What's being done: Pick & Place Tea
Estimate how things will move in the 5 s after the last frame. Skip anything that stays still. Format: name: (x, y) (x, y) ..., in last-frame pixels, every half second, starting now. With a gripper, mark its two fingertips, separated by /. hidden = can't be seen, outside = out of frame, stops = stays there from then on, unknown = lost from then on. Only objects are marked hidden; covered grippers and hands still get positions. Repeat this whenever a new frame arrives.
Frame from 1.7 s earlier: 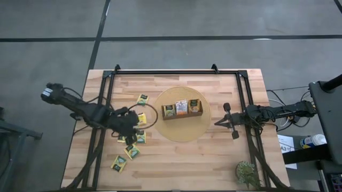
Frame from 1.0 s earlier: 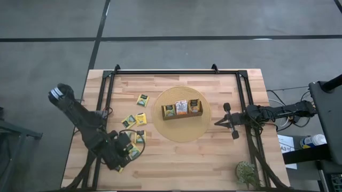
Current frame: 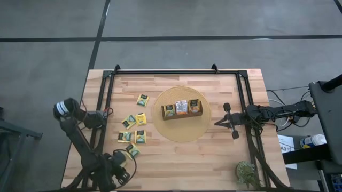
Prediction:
green and yellow tea bag: (119, 164) (119, 164) (119, 164) (119, 164) (119, 164) hidden hidden hidden hidden hidden (166, 108)
robot's left gripper: (122, 171)/(126, 175) (116, 169)/(120, 172) (115, 167)/(119, 170) (116, 169)/(118, 171) (115, 170)/(115, 170) (114, 160)/(114, 160) (127, 141)/(127, 141) (140, 125)/(140, 125) (152, 114)/(152, 114) (165, 108)/(165, 108) (166, 106)/(166, 106)

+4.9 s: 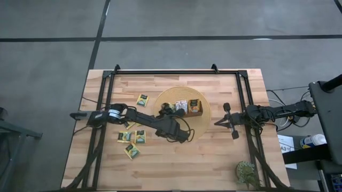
robot's left gripper: (167, 104)/(167, 104) (164, 107)/(164, 107) (166, 105)/(166, 105) (166, 105)/(166, 105) (167, 104)/(166, 104) (171, 104)/(166, 105) (172, 102)/(168, 103) (164, 98)/(163, 102) (153, 117)/(155, 122) (137, 127)/(139, 132) (129, 130)/(132, 134)

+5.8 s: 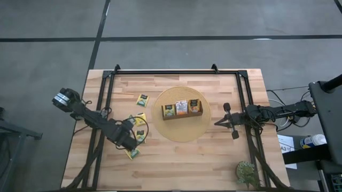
green and yellow tea bag: hidden (125, 137) (126, 137) hidden hidden hidden hidden hidden hidden (167, 111) (167, 111)
robot's left gripper: (122, 133)/(126, 137) (124, 137)/(127, 140) (126, 139)/(128, 141) (128, 140)/(128, 140) (133, 137)/(133, 137) (137, 129)/(137, 129) (150, 122)/(150, 122) (166, 117)/(166, 117) (169, 107)/(169, 107) stops

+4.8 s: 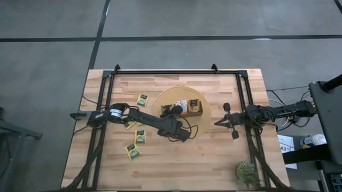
robot's left gripper: (168, 108)/(168, 108) (168, 107)/(168, 107) (168, 107)/(168, 107) (169, 107)/(167, 109) (171, 108)/(168, 111) (168, 113)/(168, 117) (163, 133)/(163, 138) (151, 148)/(152, 153) (143, 151)/(145, 156) (140, 153)/(141, 158) (137, 155)/(139, 158)

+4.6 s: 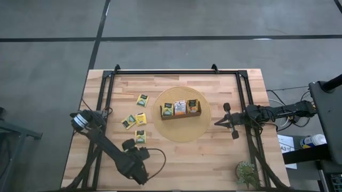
green and yellow tea bag: hidden hidden (136, 149) (141, 144) (151, 132) (166, 116) (168, 115) (168, 111) stops
robot's left gripper: (139, 153)/(140, 158) (136, 155)/(138, 159) (136, 153)/(137, 156) (143, 157)/(143, 158) (158, 140)/(158, 140) (167, 120)/(167, 120) (170, 119)/(170, 120) (170, 115)/(170, 116) (168, 111)/(169, 111) stops

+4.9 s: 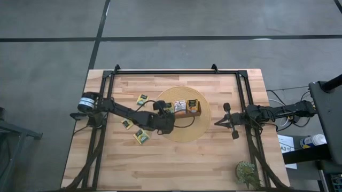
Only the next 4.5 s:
robot's left gripper: (172, 112)/(172, 112) (171, 111)/(171, 112) (170, 111)/(171, 112) (169, 111)/(170, 112) (170, 110)/(171, 115) (172, 113)/(173, 119) (171, 110)/(173, 116) (174, 116)/(174, 116) (172, 115)/(172, 115) (172, 114)/(172, 114)

